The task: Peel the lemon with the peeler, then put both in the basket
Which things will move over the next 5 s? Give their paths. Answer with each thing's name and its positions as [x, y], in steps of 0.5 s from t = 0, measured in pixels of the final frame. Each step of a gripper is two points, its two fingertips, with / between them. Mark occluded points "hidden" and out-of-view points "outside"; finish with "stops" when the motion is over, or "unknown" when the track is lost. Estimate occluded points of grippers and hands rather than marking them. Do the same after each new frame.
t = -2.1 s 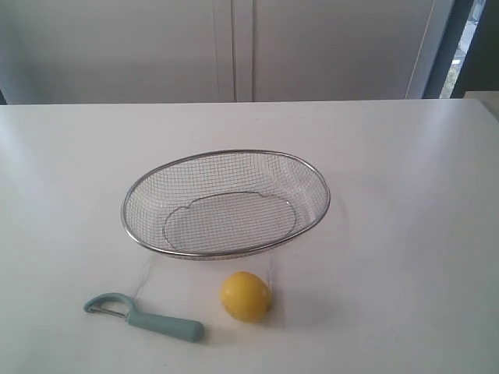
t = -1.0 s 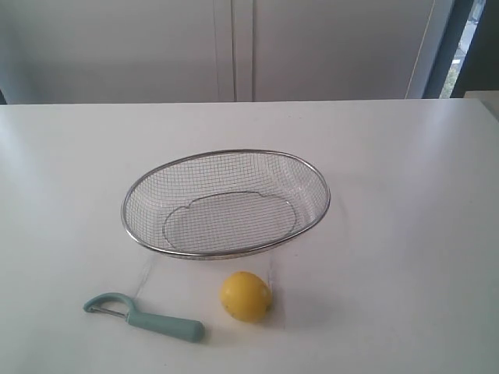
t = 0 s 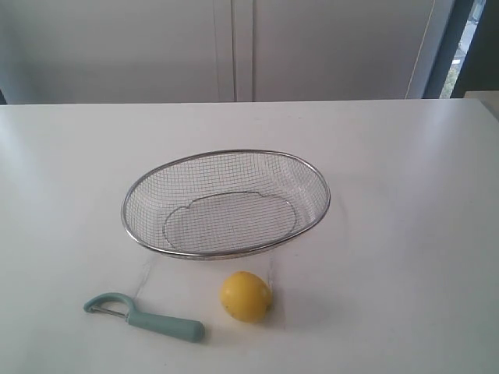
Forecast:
robot's right gripper: outside outside outside outside outside outside outside outside [436, 194]/[436, 194] [385, 199]/[386, 199] [314, 208]/[314, 207]

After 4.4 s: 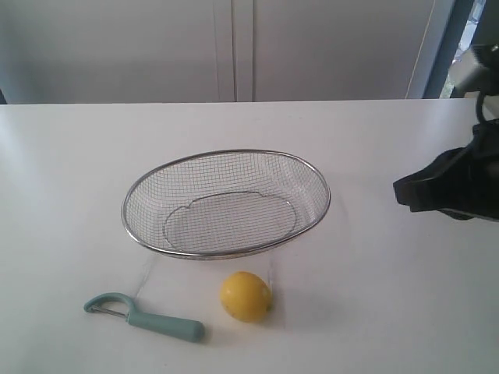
robot's right gripper: [398, 196]/[399, 196] [331, 209]/[331, 209] [250, 208]/[251, 208] [174, 235]/[174, 235] [150, 248]/[150, 248] [150, 302]/[150, 302] [155, 316]/[163, 297] [150, 331]/[166, 288] [156, 342]/[170, 298] [161, 351]/[175, 308] [164, 356]/[176, 313]

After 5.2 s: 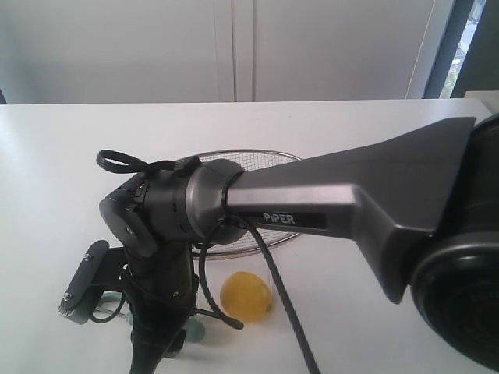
teal peeler: [145, 318] [145, 326] [147, 323] [146, 314] [147, 306] [153, 303] [176, 237] [230, 156] [283, 101] [350, 134] [356, 158]
robot's right gripper: [164, 355]/[176, 315] [170, 351]/[177, 328] [170, 348]/[177, 324] [163, 328]/[170, 304] [176, 334]/[183, 310] [183, 337]/[192, 312] [200, 264]/[211, 241] [250, 189]/[263, 169] [304, 130]/[320, 110] [392, 187]/[407, 165] [391, 215]/[405, 194]

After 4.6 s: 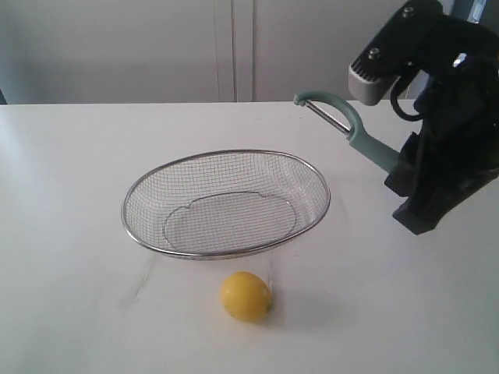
teal peeler: [363, 141] [354, 162] [345, 184] [353, 173] [343, 170] stops
robot's right gripper: [394, 189]/[409, 167] [389, 214]/[404, 193] [374, 227]/[384, 203] [364, 232]/[371, 210] [360, 214]/[369, 193] stops

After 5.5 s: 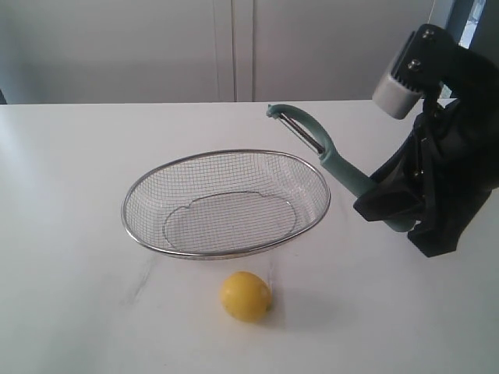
robot's left gripper: outside outside outside [81, 252]/[83, 254] [152, 283]/[154, 285] [238, 300]/[240, 303] [262, 300]/[260, 305] [266, 284]/[264, 290] [276, 268]/[245, 342] [280, 264]/[251, 334] [281, 269]/[252, 335]

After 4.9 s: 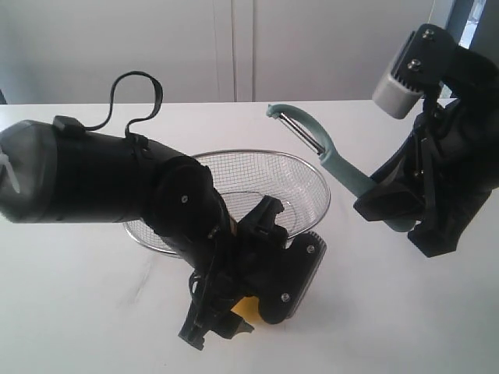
yellow lemon: [246, 297] [246, 297] [246, 297] [246, 297] [246, 297] [246, 297] [246, 297] [247, 299] [247, 298] [240, 287] [223, 267]
robot's left gripper: [282, 267]/[253, 334] [276, 275]/[246, 340] [271, 271]/[243, 335] [271, 271]/[243, 335] [271, 271]/[243, 335] [269, 283]/[242, 345] [260, 276]/[239, 334] [260, 279]/[241, 334] [258, 281]/[242, 332] [259, 270]/[248, 325] [247, 247]/[244, 308]

